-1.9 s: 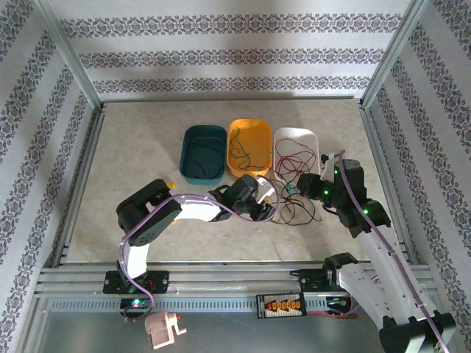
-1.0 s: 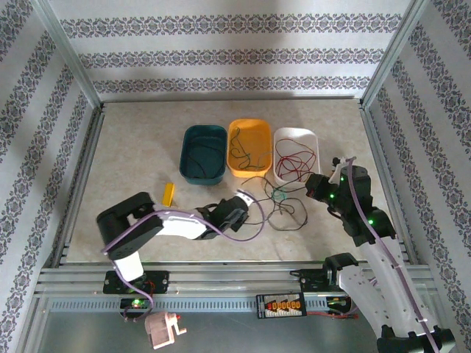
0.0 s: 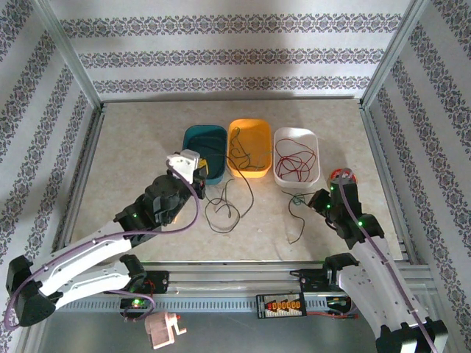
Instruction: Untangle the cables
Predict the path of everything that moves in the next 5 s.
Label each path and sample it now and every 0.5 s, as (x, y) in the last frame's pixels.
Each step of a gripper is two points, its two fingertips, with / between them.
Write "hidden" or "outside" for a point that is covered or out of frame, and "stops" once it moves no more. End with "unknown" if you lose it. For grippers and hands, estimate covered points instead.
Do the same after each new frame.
black cable: (229, 181) (232, 176) (235, 172) (223, 166) (211, 159) (205, 156) stops
black cable: (223, 212) (231, 215) (240, 218) (238, 216) (235, 214) (234, 213) (234, 213) (234, 213) (236, 215) (239, 206) (235, 187)
robot's left gripper: (204, 162)/(204, 162) (246, 162)/(246, 162) (228, 158)/(228, 158) (190, 125)/(190, 125) (188, 133)/(199, 134) (212, 157)/(227, 165) (227, 199)/(240, 214) (226, 197)/(240, 210) (236, 209)/(238, 211) (237, 207)/(237, 207) (227, 180)/(227, 180)

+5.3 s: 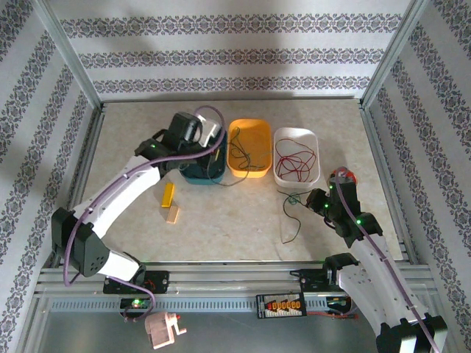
black cable: (224, 165) (208, 157) (204, 158) stops
black cable: (293, 210) (293, 210) (293, 210) (292, 210) (291, 210) (286, 213) (276, 202) (272, 187) (272, 176) (272, 170) (266, 174)
small coiled green wire: (294, 199) (294, 199) (294, 199) (293, 199) (291, 199) (282, 200) (266, 195) (260, 187) (263, 180) (263, 172) (254, 174)
robot's left gripper: (215, 152)/(215, 152) (198, 137)/(198, 137) (195, 141)/(195, 141) (205, 127)/(220, 134) (273, 208)/(281, 227) (270, 202)/(282, 221) (247, 177)/(262, 191) (253, 192)/(260, 197) (246, 198)/(246, 198) (242, 185)/(251, 191) (250, 170)/(262, 178)
robot's right gripper: (311, 196)/(312, 197) (311, 196)/(311, 197) (311, 196)/(312, 197) (310, 197)/(311, 198) (309, 196)/(309, 196) (306, 197)/(306, 197) (284, 184)/(284, 184) (280, 175)/(280, 175) (288, 162)/(288, 162) (290, 158)/(290, 158) (278, 164)/(278, 164)

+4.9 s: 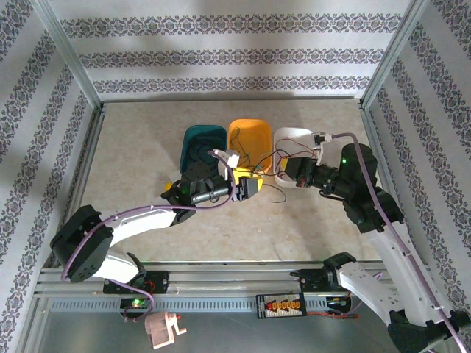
black cable: (269, 173) (257, 178) (248, 176) (244, 173) (241, 173) (239, 173) (230, 171) (221, 167) (211, 162) (204, 159) (204, 158)
small coiled green wire: (256, 171) (247, 187) (240, 193) (238, 192) (238, 193) (237, 193) (260, 185) (271, 184) (278, 185) (284, 186) (284, 186)
robot's left gripper: (250, 172)/(261, 180) (244, 157)/(259, 169) (251, 169)/(252, 170) (239, 172)/(239, 172) (237, 167)/(238, 167) (238, 168)/(238, 168) (220, 159)/(221, 159) (180, 141)/(181, 141) (182, 131)/(183, 131) (207, 141)/(207, 141) (211, 143)/(212, 143)
robot's right gripper: (281, 162)/(281, 162) (266, 170)/(266, 170) (266, 168)/(270, 169) (259, 192)/(266, 195) (244, 190)/(251, 192) (240, 191)/(243, 192) (259, 187)/(259, 187) (291, 190)/(291, 190) stops

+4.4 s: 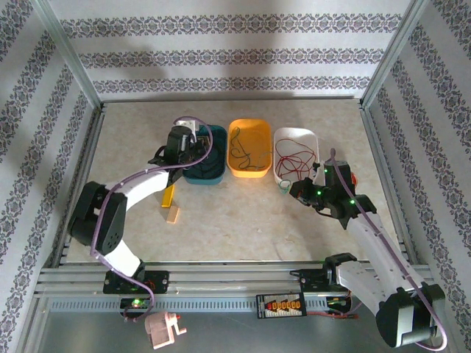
small coiled green wire: (284, 186) (284, 186) (283, 186) (272, 179) (264, 179) (264, 178) (264, 174) (263, 172) (261, 169) (251, 160) (247, 152)
robot's left gripper: (204, 139)/(205, 139) (212, 141)/(213, 141) (198, 140)/(211, 137) (220, 135)/(234, 137) (257, 176)/(265, 182) (260, 176)/(260, 176) (262, 170)/(262, 170) (263, 168)/(263, 168) (262, 165)/(262, 165) (239, 152)/(239, 152) (247, 150)/(247, 150)
robot's right gripper: (289, 190)/(289, 190) (290, 190)/(290, 190) (290, 191)/(290, 191) (278, 185)/(278, 185) (267, 183)/(267, 183) (268, 182)/(270, 183) (273, 178)/(277, 182) (266, 173)/(268, 175) (266, 172)/(266, 172) (286, 179)/(286, 179) (272, 178)/(277, 182)

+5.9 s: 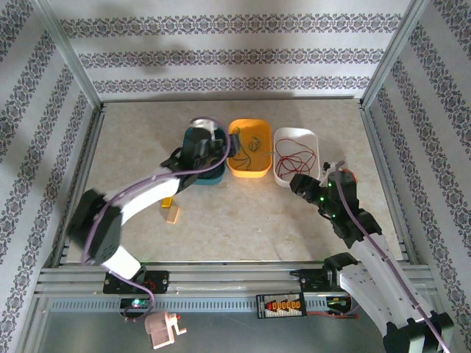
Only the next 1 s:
robot's left gripper: (211, 138)/(235, 137) (110, 184)/(137, 172) (125, 178)/(150, 173)
robot's right gripper: (294, 178)/(308, 184) (313, 177)/(341, 182) (309, 165)/(335, 168)

